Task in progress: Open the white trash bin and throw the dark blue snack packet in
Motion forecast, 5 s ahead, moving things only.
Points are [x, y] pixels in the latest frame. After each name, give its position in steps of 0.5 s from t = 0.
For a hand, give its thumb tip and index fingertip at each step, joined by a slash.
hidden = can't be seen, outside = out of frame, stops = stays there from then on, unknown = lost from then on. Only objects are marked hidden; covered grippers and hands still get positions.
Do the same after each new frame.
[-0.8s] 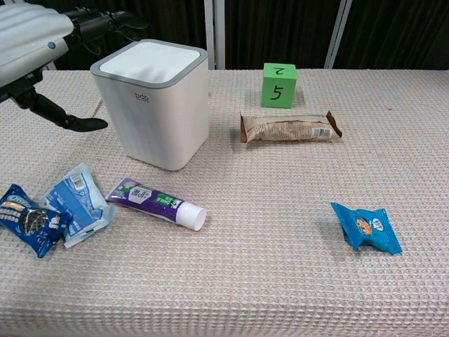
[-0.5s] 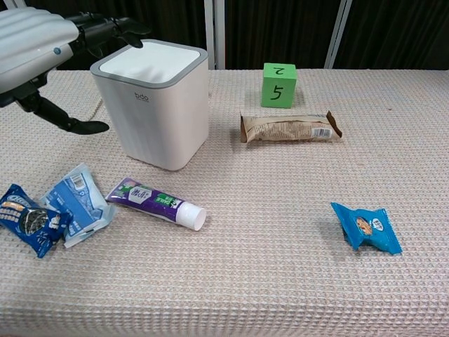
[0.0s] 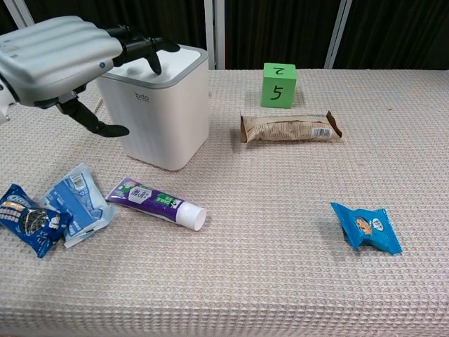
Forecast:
white trash bin lid: [149, 64] [149, 63] [170, 29] stops
dark blue snack packet: [29, 220] [29, 220] [29, 220] [29, 220] [26, 220] [20, 199] [49, 89] [128, 26] [165, 41] hidden hidden
left robot hand: [128, 131]/[159, 72] [128, 127]/[157, 70] [18, 140]/[56, 48] [0, 228]/[46, 170] [4, 230]/[35, 189] [5, 212]/[22, 185] [40, 105]/[52, 75] [122, 38]/[136, 4] [136, 33]/[149, 7] [105, 21]/[123, 0] outside

